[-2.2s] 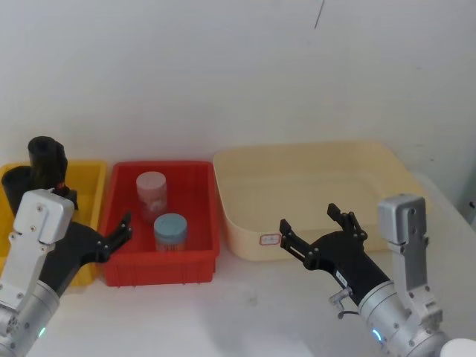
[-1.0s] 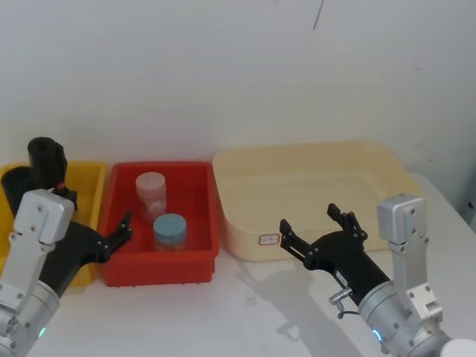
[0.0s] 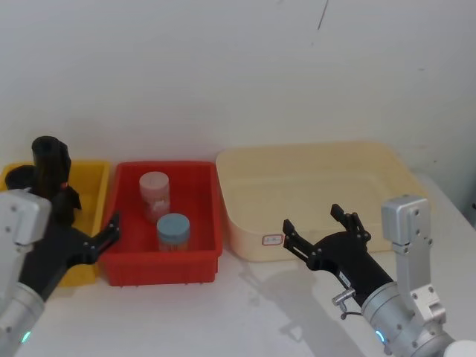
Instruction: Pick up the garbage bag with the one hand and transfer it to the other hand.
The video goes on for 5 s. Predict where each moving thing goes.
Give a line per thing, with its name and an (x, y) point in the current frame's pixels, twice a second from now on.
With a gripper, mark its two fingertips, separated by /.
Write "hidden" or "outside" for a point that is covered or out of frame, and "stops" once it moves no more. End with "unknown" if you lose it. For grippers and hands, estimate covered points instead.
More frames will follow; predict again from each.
black garbage bag roll: (32, 213) (32, 213) (32, 213) (32, 213) (32, 213) (32, 213) (34, 213) (38, 213) (55, 196) (81, 166) (107, 143)
left gripper: (58, 196)/(116, 213) (22, 199)/(81, 211) (3, 202)/(59, 212) (0, 205)/(45, 215) (0, 196)/(48, 204) (4, 186)/(55, 191) (12, 183)/(53, 188) (18, 183)/(53, 189) (34, 165)/(69, 170) (58, 133)/(94, 137) (83, 108)/(120, 111)
right gripper: (286, 222)/(334, 208) (286, 222)/(334, 208) (286, 222)/(334, 208) (286, 222)/(334, 208) (285, 222)/(333, 207) (284, 222)/(332, 207) (283, 222)/(331, 207) (283, 222)/(331, 207) (280, 222)/(327, 205) (274, 221)/(321, 203) (266, 220)/(311, 199)

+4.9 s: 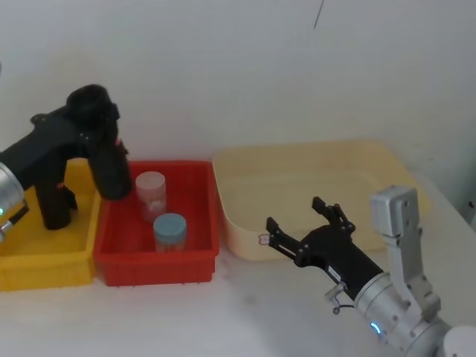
black garbage bag roll: (101, 143) (128, 145) (155, 148) (176, 150) (186, 152) (193, 153) (198, 158) (202, 162) (201, 163) (203, 160) (212, 147)
left gripper: (77, 107)/(115, 111) (104, 110)/(140, 114) (130, 112)/(166, 117) (150, 114)/(185, 119) (161, 115)/(196, 120) (168, 116)/(203, 121) (174, 122)/(210, 127) (179, 127)/(215, 132) (177, 128)/(213, 134) (174, 128)/(218, 134) (170, 123)/(213, 136)
right gripper: (269, 221)/(315, 201) (251, 216)/(295, 191) (233, 211)/(274, 182) (219, 209)/(258, 176) (213, 210)/(250, 175) (202, 216)/(236, 173) (193, 205)/(228, 170) (186, 196)/(220, 167) (187, 191)/(216, 168) (188, 186)/(217, 165) (195, 172)/(225, 153)

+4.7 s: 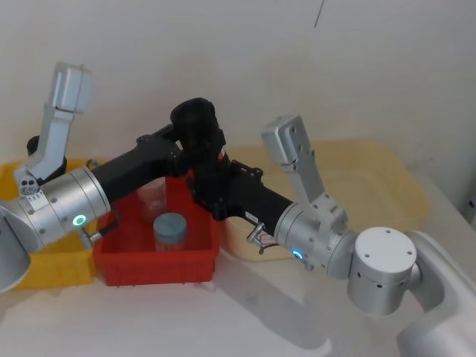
black garbage bag roll: (205, 155) (217, 141) (241, 132) (262, 152) (256, 189) (263, 191) stops
left gripper: (174, 129)/(221, 137) (168, 120)/(207, 135) (125, 121)/(167, 128) (95, 124)/(138, 126) (88, 129)/(131, 129) stops
right gripper: (190, 182)/(219, 161) (199, 166)/(230, 148) (224, 154)/(253, 140) (241, 149)/(273, 136) (246, 152)/(287, 138) (246, 154)/(288, 138) (230, 170)/(270, 148) (205, 187)/(242, 160) (178, 204)/(213, 171) (160, 220)/(192, 185) (156, 233)/(187, 196)

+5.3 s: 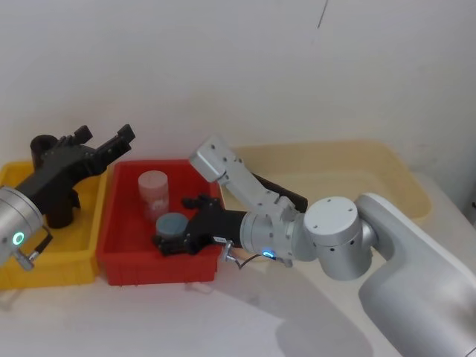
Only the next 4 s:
toothpick jar with blue lid: (172, 237) (172, 237) (172, 235) (174, 230) (180, 194) (216, 190) (243, 195) (245, 202) (247, 202)
right gripper: (155, 240)/(184, 202) (150, 238)/(178, 201) (155, 236)/(179, 205) (158, 228)/(178, 204) (164, 185)/(188, 163) (200, 150)/(229, 133) (232, 129)/(267, 115) (247, 128)/(289, 112) (221, 145)/(266, 124)

